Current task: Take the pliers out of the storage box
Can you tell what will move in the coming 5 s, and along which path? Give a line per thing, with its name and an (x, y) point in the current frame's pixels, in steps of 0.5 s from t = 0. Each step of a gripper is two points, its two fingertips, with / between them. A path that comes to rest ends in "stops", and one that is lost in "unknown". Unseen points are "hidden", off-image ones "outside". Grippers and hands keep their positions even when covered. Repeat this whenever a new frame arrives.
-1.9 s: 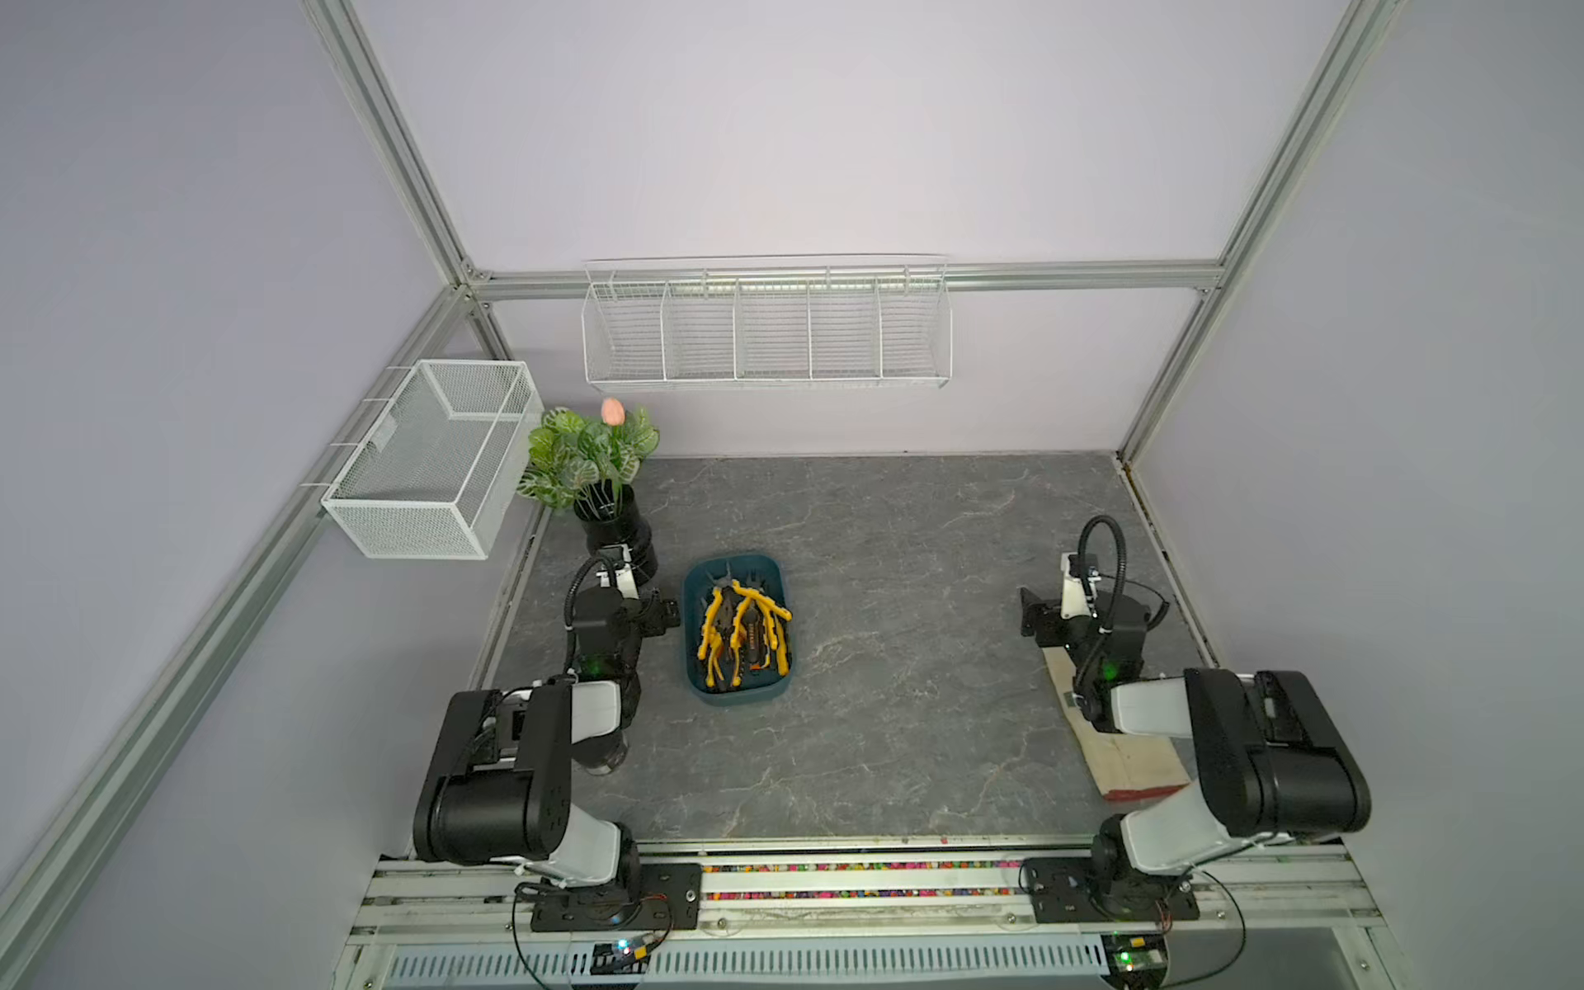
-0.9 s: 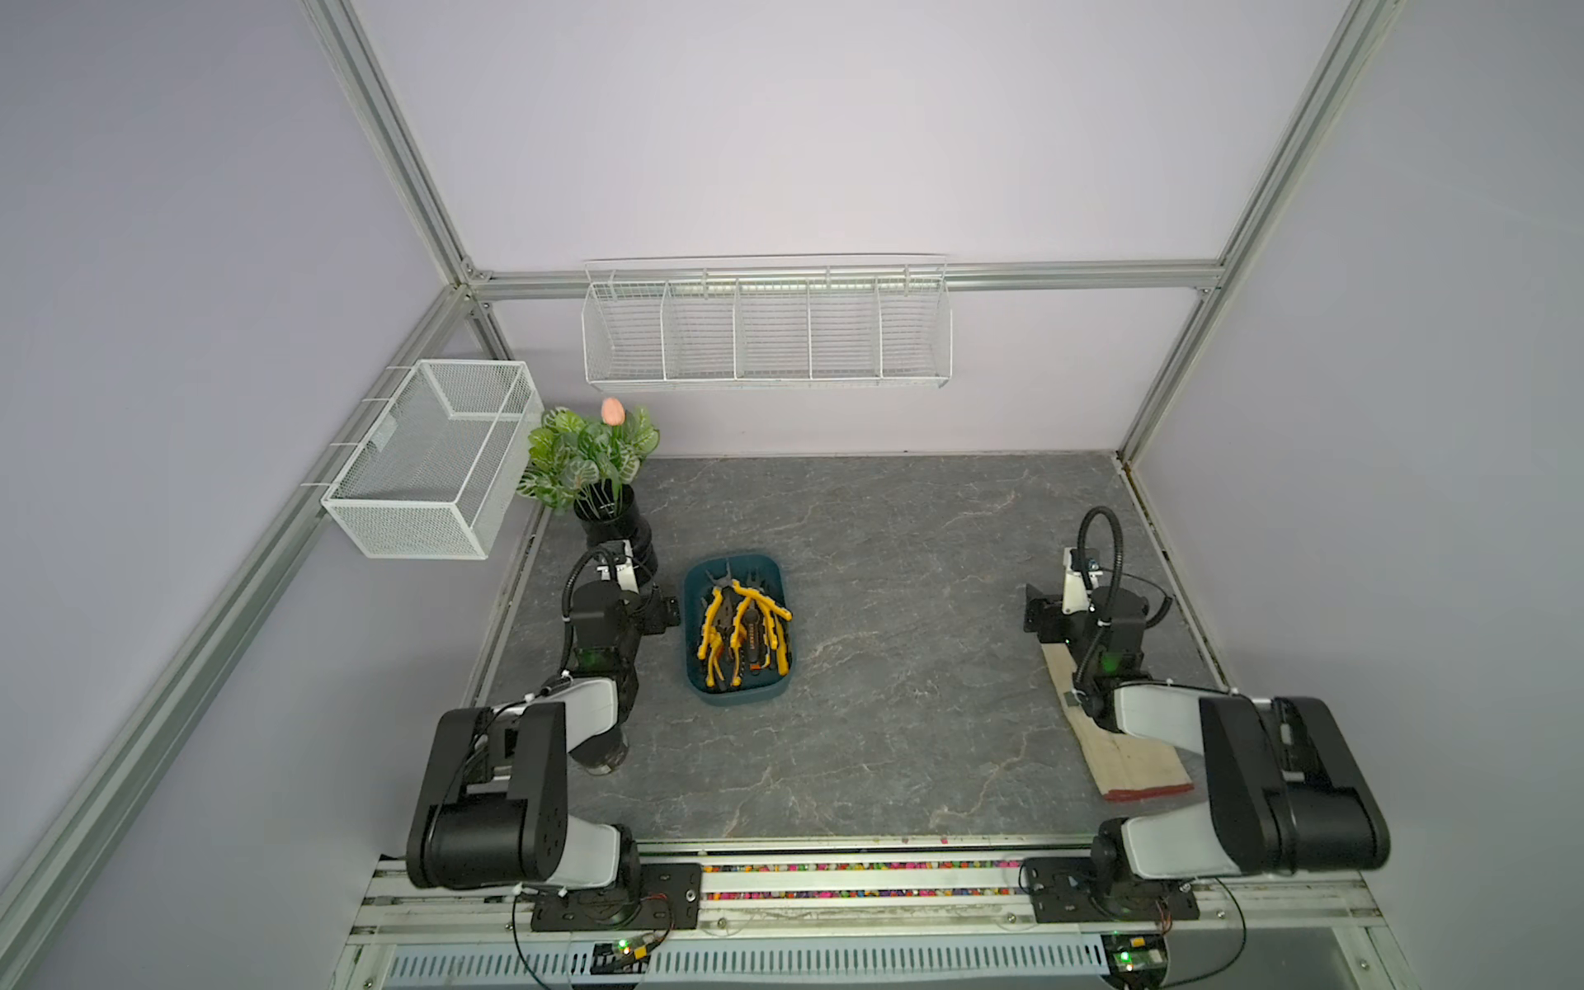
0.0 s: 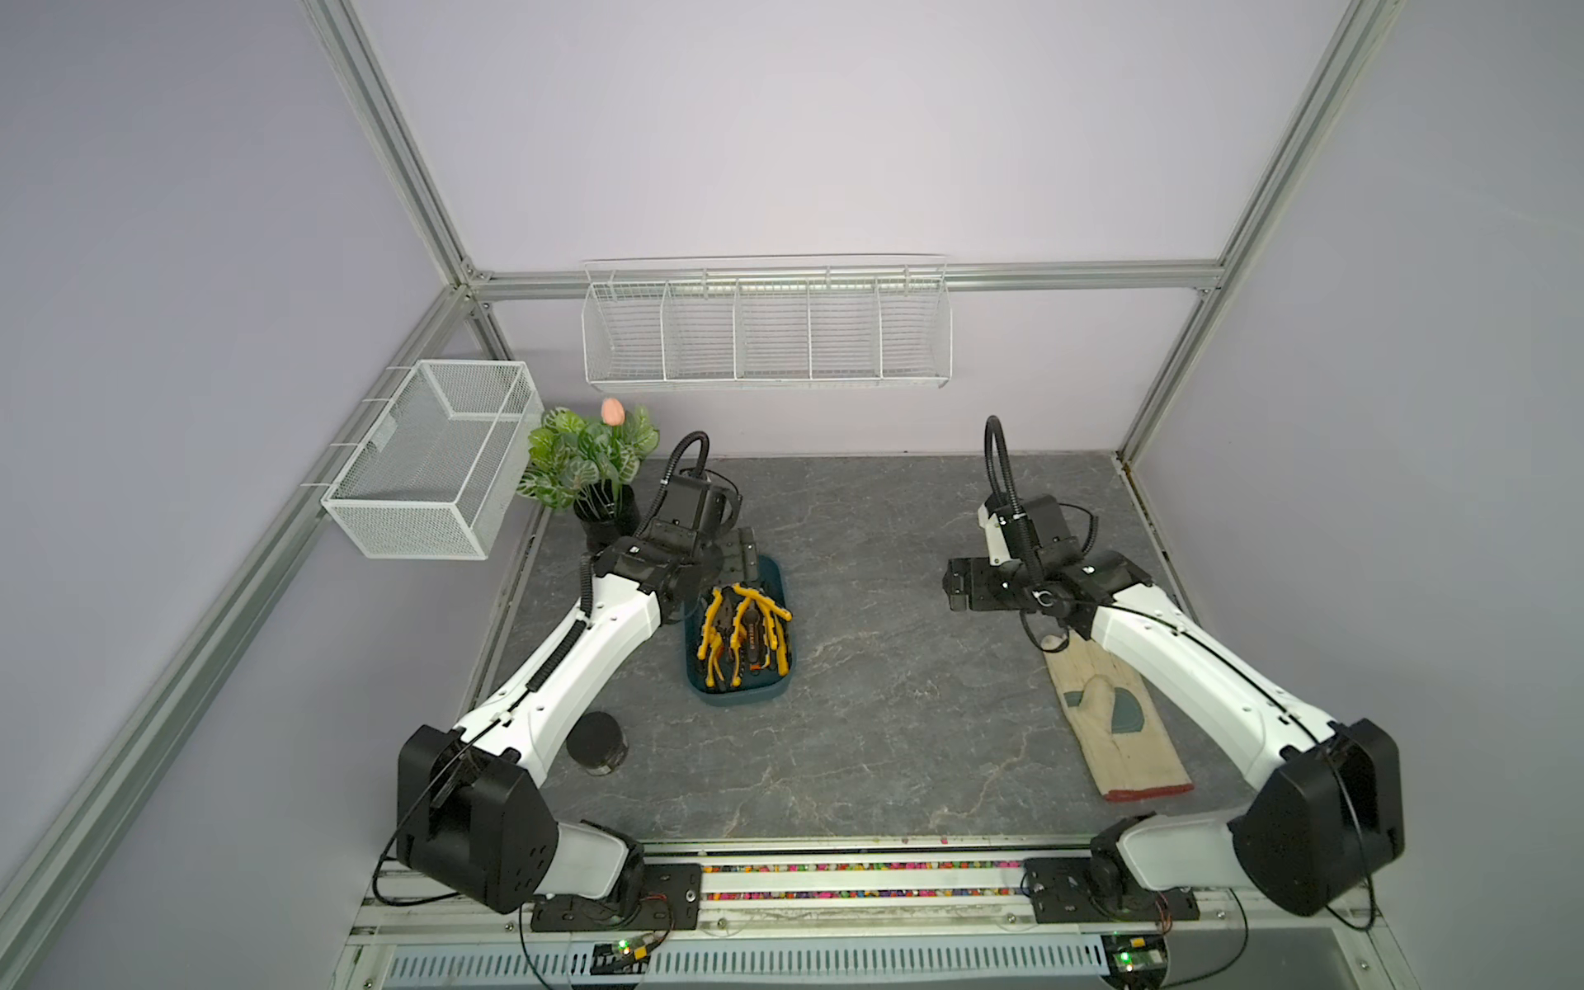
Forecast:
robot's left gripper: (693, 557)/(747, 552) (705, 617)/(740, 613) (707, 619)/(737, 616) (718, 621)/(736, 619) (720, 621)/(732, 620) (718, 612)/(720, 612) (701, 628)/(728, 625) (709, 638)/(725, 637) (716, 637)/(723, 636) (723, 605)/(731, 607) (721, 608)/(729, 609)
robot's right gripper: (945, 583)/(1000, 581) (936, 624)/(981, 623) (937, 629)/(983, 629) (937, 629)/(983, 629) (938, 631)/(983, 631) (937, 630)/(982, 630) (934, 629)/(979, 630) (933, 631)/(979, 632) (933, 633)/(978, 634) (933, 634)/(980, 630) (893, 614)/(932, 611)

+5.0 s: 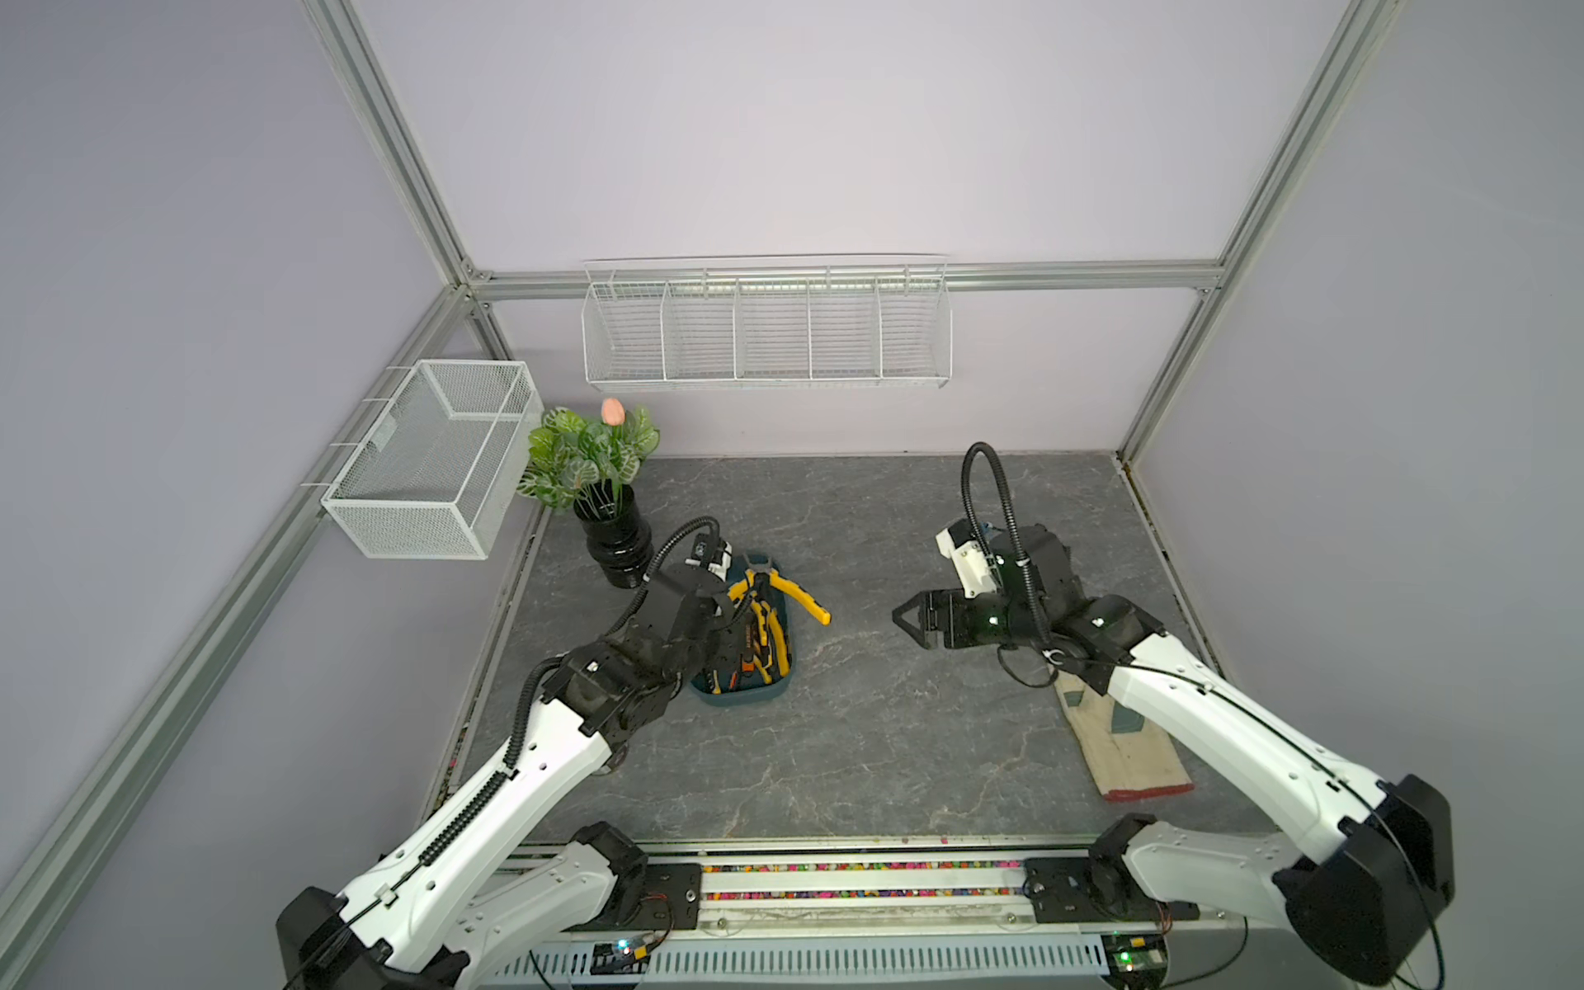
yellow-handled pliers: (775, 592) (777, 594) (791, 602) (809, 611) (814, 621) (819, 624) (830, 614) (841, 608) (852, 613) (852, 616) (822, 629)
robot's left gripper: (721, 608)/(729, 609) (727, 613)/(734, 615) (745, 613)/(752, 616) (760, 625)/(767, 628) (760, 625)/(782, 634) (788, 613)/(807, 621) (789, 613)/(812, 623) (793, 632)/(809, 640) (796, 633)/(816, 644) (809, 644)/(815, 647) (787, 647)/(793, 650)
robot's right gripper: (893, 614)/(932, 611) (834, 562)/(839, 588) (794, 553)/(790, 586) (775, 566)/(775, 575) (780, 573)/(781, 577) (775, 575)/(776, 579) (784, 554)/(786, 557) (793, 563)/(797, 565) (805, 570)/(809, 571) (807, 571)/(812, 572) (802, 569)/(825, 573)

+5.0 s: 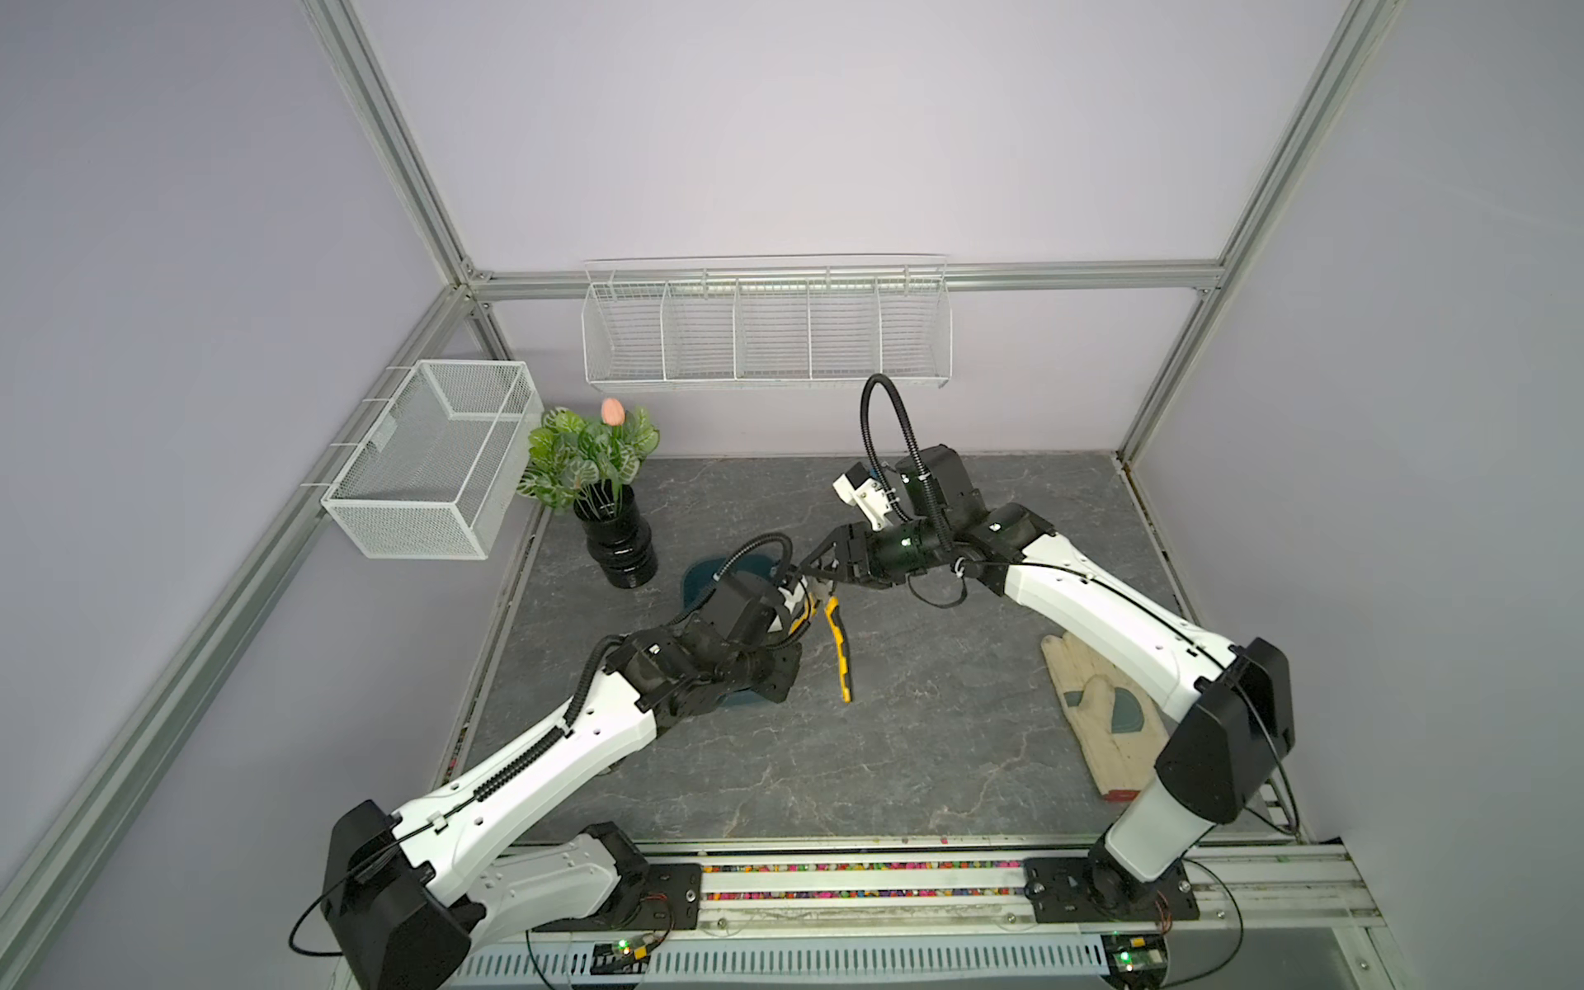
yellow-handled pliers: (822, 629) (797, 594) (824, 609) (849, 609) (837, 591) (833, 585) (839, 590) (845, 595) (848, 589) (850, 581) (851, 572)
robot's left gripper: (787, 647)/(793, 650) (772, 623)/(779, 624) (795, 626)/(802, 628) (800, 620)/(807, 622) (788, 613)/(796, 614) (794, 618)/(801, 620) (797, 619)/(804, 621) (803, 619)/(811, 620) (789, 612)/(832, 621) (737, 614)/(803, 622) (737, 629)/(801, 641)
robot's right gripper: (802, 569)/(825, 573) (858, 555)/(883, 555) (843, 565)/(874, 569) (840, 563)/(866, 568) (883, 571)/(910, 577) (830, 533)/(859, 539) (818, 557)/(834, 559) (831, 557)/(845, 559) (847, 560)/(861, 562) (903, 542)/(917, 543) (844, 527)/(855, 526)

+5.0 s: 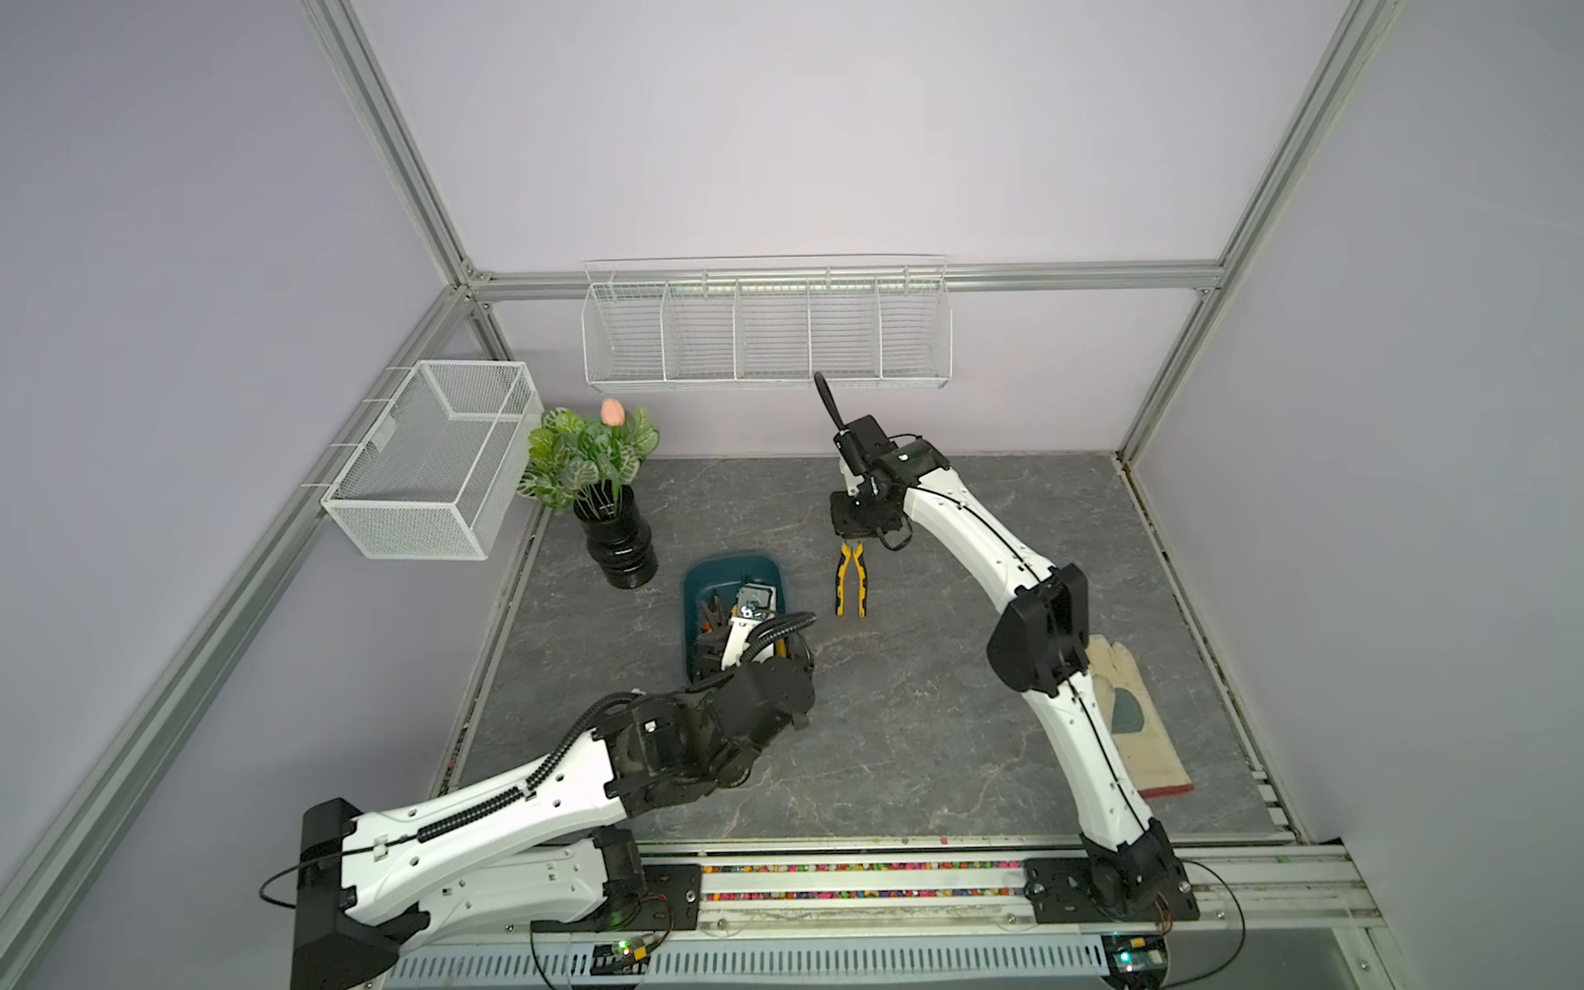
robot's left gripper: (737, 629)/(801, 641) (754, 634)/(815, 650) (760, 632)/(821, 648) (757, 633)/(818, 649) (759, 636)/(819, 651) (756, 636)/(817, 651) (728, 638)/(791, 648) (701, 638)/(749, 633) (708, 626)/(739, 622) (725, 628)/(737, 627) (732, 630)/(739, 629)
robot's right gripper: (844, 527)/(855, 526) (863, 511)/(873, 511) (864, 526)/(874, 527) (865, 528)/(879, 529) (869, 526)/(878, 526) (865, 523)/(879, 525) (859, 513)/(884, 515) (896, 495)/(926, 493) (924, 571)/(952, 569) (927, 593)/(954, 592) (924, 592)/(950, 590)

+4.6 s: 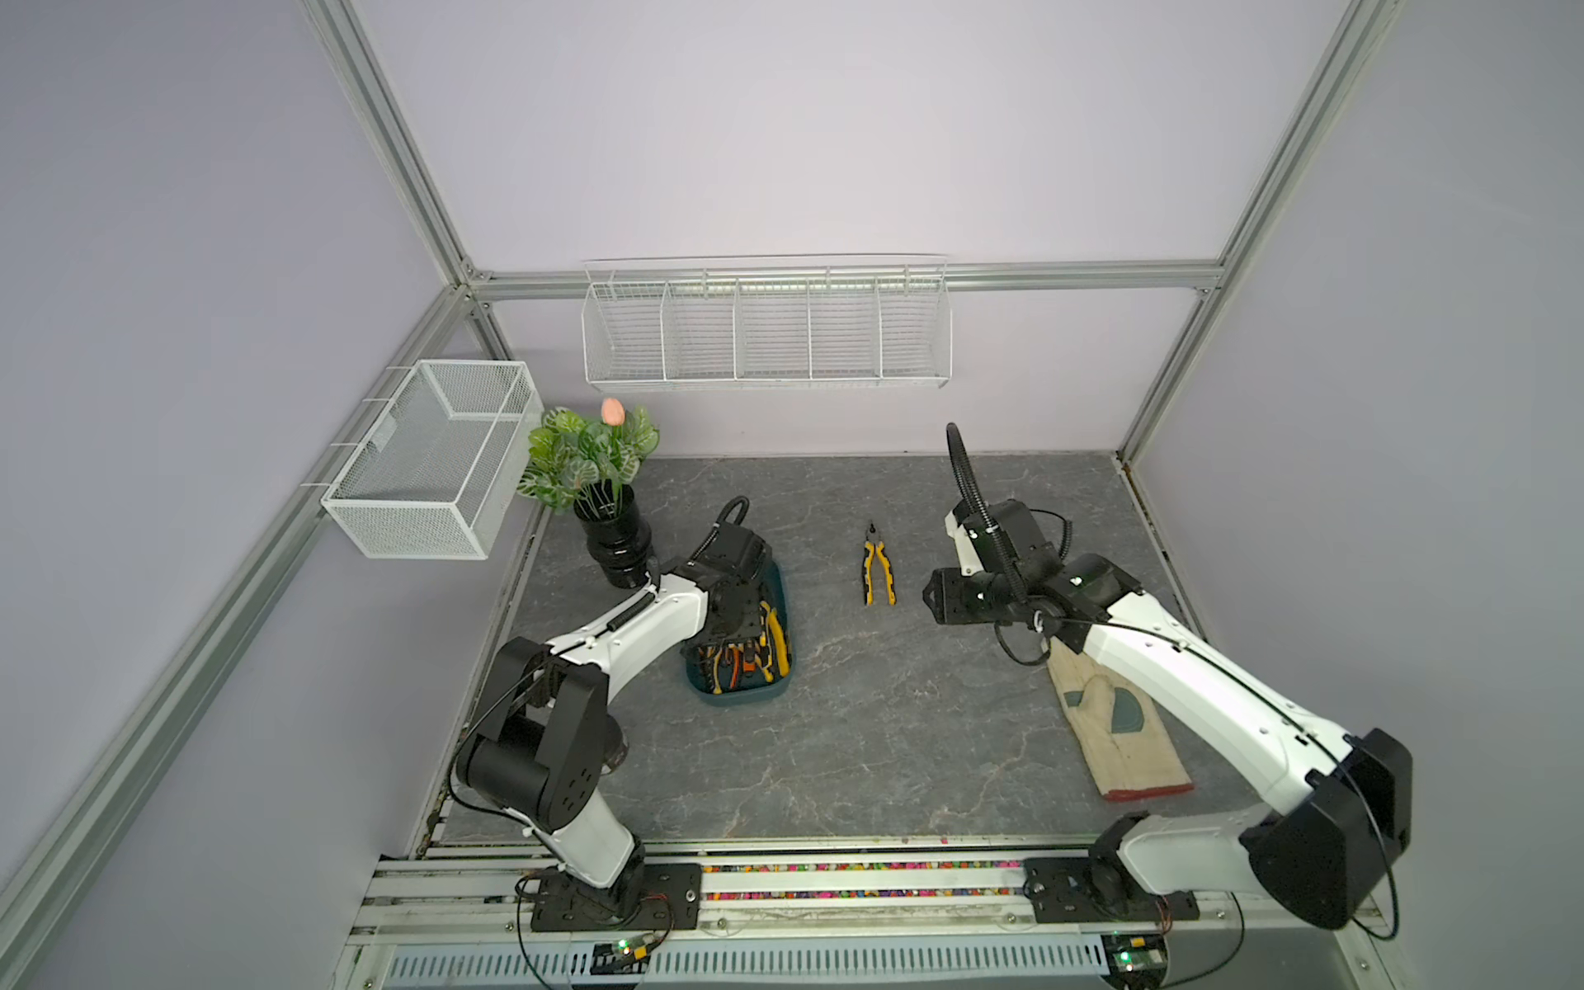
yellow-handled pliers: (770, 636) (770, 637) (770, 638) (778, 632) (803, 634) (838, 640) (843, 629) (852, 625) (867, 614) (883, 604) (992, 581)
robot's left gripper: (731, 629)/(737, 628) (731, 629)/(743, 628) (738, 625)/(744, 624) (736, 630)/(742, 630) (739, 643)/(746, 644) (812, 651)/(818, 654) (817, 636)/(823, 639) (828, 634)/(833, 637) (828, 634)/(833, 636) (809, 627)/(846, 640) (759, 635)/(803, 643)
robot's right gripper: (926, 594)/(952, 593) (924, 591)/(950, 590) (921, 598)/(947, 597) (921, 602)/(947, 601) (891, 586)/(915, 585) (834, 559)/(863, 562) (843, 580)/(876, 584) (851, 591)/(872, 596) (854, 590)/(866, 594) (876, 575)/(890, 577) (1011, 537)/(1026, 538)

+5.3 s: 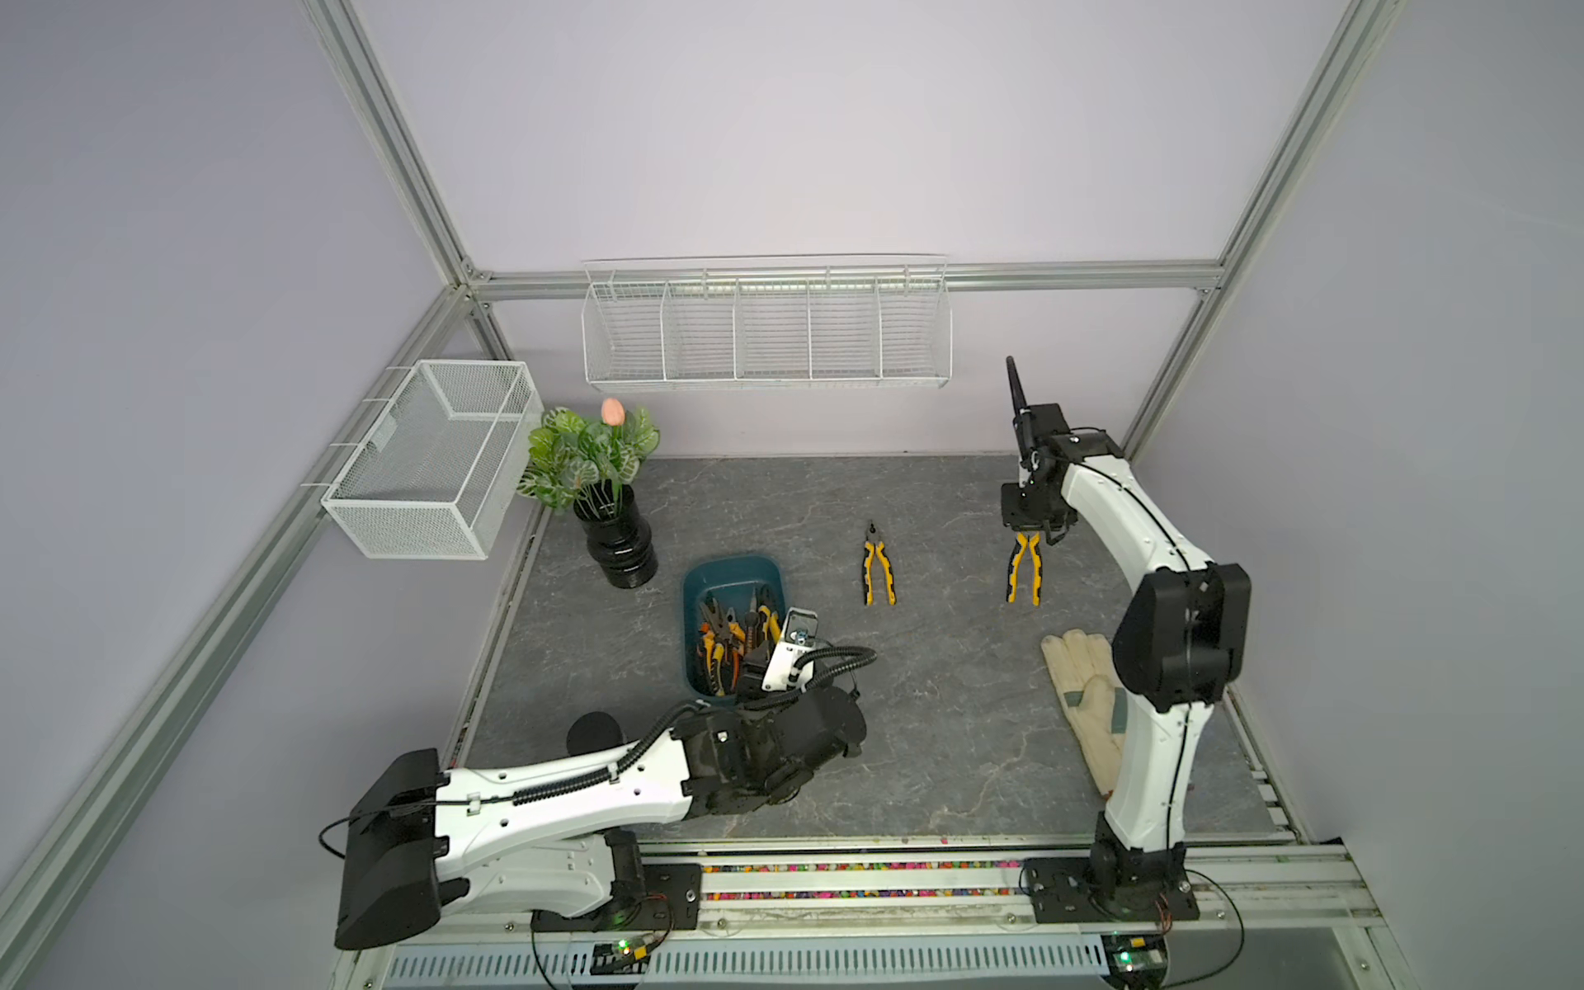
robot's left gripper: (770, 645)/(812, 655) (789, 655)/(829, 668) (793, 652)/(832, 664) (792, 654)/(831, 666) (793, 657)/(831, 669) (784, 658)/(824, 671) (716, 638)/(752, 637) (733, 639)/(761, 639) (707, 676)/(734, 674) (713, 679)/(720, 679) (702, 649)/(709, 648)
robot's right gripper: (1022, 522)/(1035, 522) (1035, 503)/(1047, 503) (1023, 531)/(1034, 531) (1017, 537)/(1028, 537) (1012, 536)/(1023, 536) (995, 532)/(1029, 532) (988, 469)/(1032, 466) (940, 613)/(980, 604) (938, 632)/(977, 624) (938, 642)/(977, 634) (927, 647)/(965, 638)

